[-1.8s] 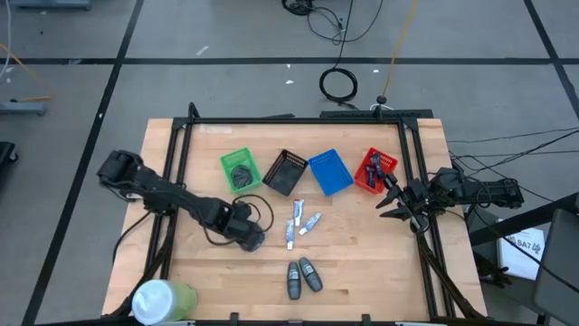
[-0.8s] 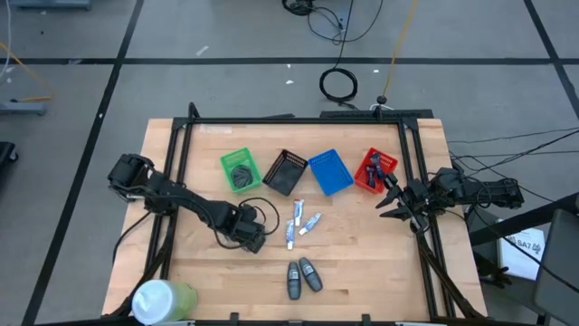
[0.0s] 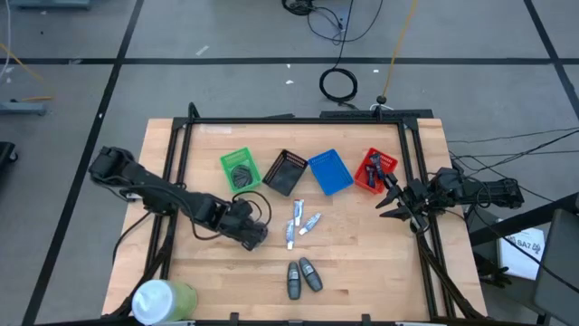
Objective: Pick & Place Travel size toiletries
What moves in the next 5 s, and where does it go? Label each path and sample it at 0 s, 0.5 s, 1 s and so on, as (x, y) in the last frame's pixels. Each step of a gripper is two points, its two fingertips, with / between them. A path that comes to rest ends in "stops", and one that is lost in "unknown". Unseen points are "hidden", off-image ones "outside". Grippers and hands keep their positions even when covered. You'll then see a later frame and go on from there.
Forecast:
steel wool scrubber: hidden hidden hidden hidden hidden hidden hidden (241, 188) (241, 185) (241, 179) (240, 175)
robot's left gripper: (248, 232)/(249, 232) (245, 238)/(247, 240) (231, 236)/(239, 242) (224, 226)/(233, 231) (224, 226)/(232, 230) (219, 225)/(227, 229) (224, 224)/(224, 224) (238, 204)/(238, 204) (240, 161)/(240, 161) (245, 168)/(245, 168) (240, 168)/(241, 168)

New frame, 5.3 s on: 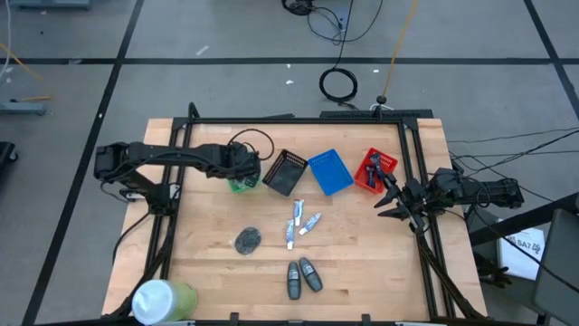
robot's left gripper: (235, 167)/(240, 169) (246, 177)/(254, 185) (260, 224)/(264, 233) (253, 242)/(257, 251) (251, 240)/(256, 248) (250, 232)/(256, 239) (247, 235)/(252, 242) (247, 240)/(248, 242) (245, 212)/(245, 212) (243, 171)/(243, 171) (243, 171)/(243, 171)

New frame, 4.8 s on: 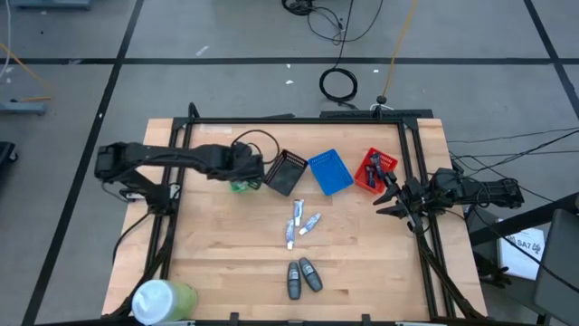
small toothpaste tube: (290, 234) (290, 234) (290, 234) (290, 234) (290, 234) (290, 234) hidden hidden hidden hidden (315, 206)
robot's left gripper: (243, 168)/(243, 168) (240, 173)/(240, 173) (237, 166)/(244, 170) (254, 162)/(265, 175) (284, 213)/(288, 230) (284, 218)/(291, 232) (285, 223)/(293, 237) (261, 221)/(272, 232) (263, 224)/(266, 228) (287, 217)/(287, 217) (318, 214)/(318, 215)
robot's right gripper: (377, 211)/(374, 205) (377, 211)/(374, 205) (377, 211)/(374, 205) (377, 211)/(374, 205) (377, 211)/(374, 204) (377, 211)/(374, 204) (377, 210)/(374, 204) (377, 211)/(374, 204) (377, 211)/(374, 204) (377, 210)/(374, 204) (368, 203)/(365, 197)

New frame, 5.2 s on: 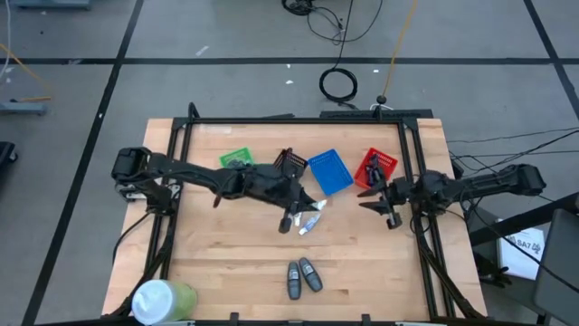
small toothpaste tube: (315, 206) (316, 201) (317, 198) (318, 198) (328, 187) (338, 176) (336, 176) (333, 181) stops
robot's left gripper: (321, 208)/(321, 208) (320, 202)/(320, 202) (319, 199)/(319, 199) (318, 198)/(318, 200) (308, 179)/(309, 194) (278, 169)/(284, 183) (277, 170)/(284, 183) (283, 176)/(289, 190) (306, 208)/(308, 221) (294, 204)/(301, 216) (294, 208)/(302, 217)
robot's right gripper: (359, 203)/(357, 196) (331, 200)/(330, 185) (312, 206)/(311, 191) (313, 201)/(312, 198) (313, 199)/(313, 199) (331, 171)/(332, 171) (332, 166)/(335, 161) (322, 190)/(321, 178) (336, 215)/(327, 202) (335, 224)/(326, 211) (333, 222)/(325, 209)

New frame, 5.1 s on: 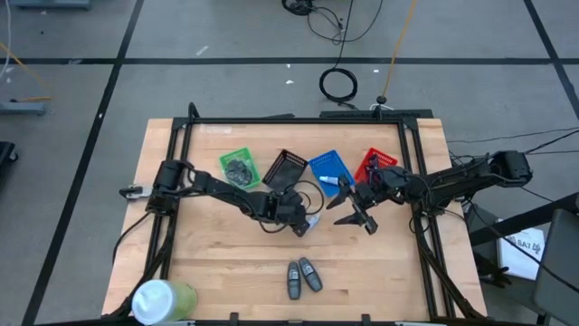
small toothpaste tube: hidden hidden (305, 210) (309, 211) (314, 216) (317, 217) (317, 215) (318, 214) (324, 201) (336, 177) (338, 174)
robot's left gripper: (293, 208)/(301, 217) (291, 212)/(298, 220) (298, 214)/(299, 216) (296, 206)/(297, 208) (308, 213)/(308, 216) (312, 218)/(311, 221) (312, 214)/(311, 217) (312, 214)/(311, 217) (300, 196)/(301, 201) (292, 183)/(294, 189) (294, 185)/(296, 191)
robot's right gripper: (333, 222)/(326, 209) (333, 223)/(325, 209) (332, 224)/(325, 211) (340, 222)/(332, 210) (334, 211)/(329, 198) (324, 213)/(318, 197) (321, 225)/(314, 207) (318, 220)/(316, 213) (317, 211)/(317, 210) (330, 174)/(330, 173) (331, 171)/(332, 169)

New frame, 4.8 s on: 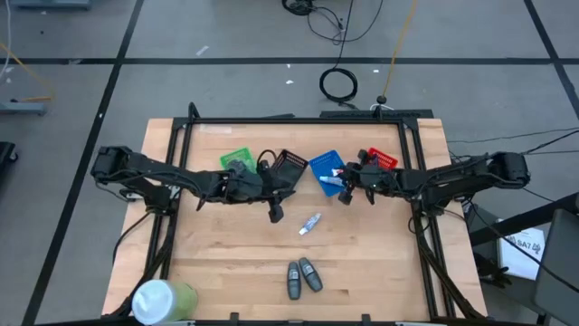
small toothpaste tube: (310, 224) (310, 224) (310, 224) (310, 224) hidden hidden hidden (304, 214) (298, 204) (299, 195) (304, 195)
robot's left gripper: (294, 185)/(296, 190) (294, 186)/(296, 191) (297, 201)/(298, 206) (309, 223)/(309, 223) (307, 219)/(311, 228) (304, 219)/(311, 233) (302, 226)/(302, 228) (305, 210)/(305, 211) (299, 209)/(299, 209) (306, 201)/(306, 201) (309, 200)/(309, 201)
robot's right gripper: (332, 171)/(332, 170) (330, 172)/(332, 167) (323, 180)/(326, 170) (326, 184)/(328, 174) (331, 190)/(332, 179) (332, 189)/(333, 179) (332, 189)/(333, 179) (339, 188)/(340, 178) (339, 189)/(340, 178) (332, 189)/(333, 178) (324, 202)/(323, 183)

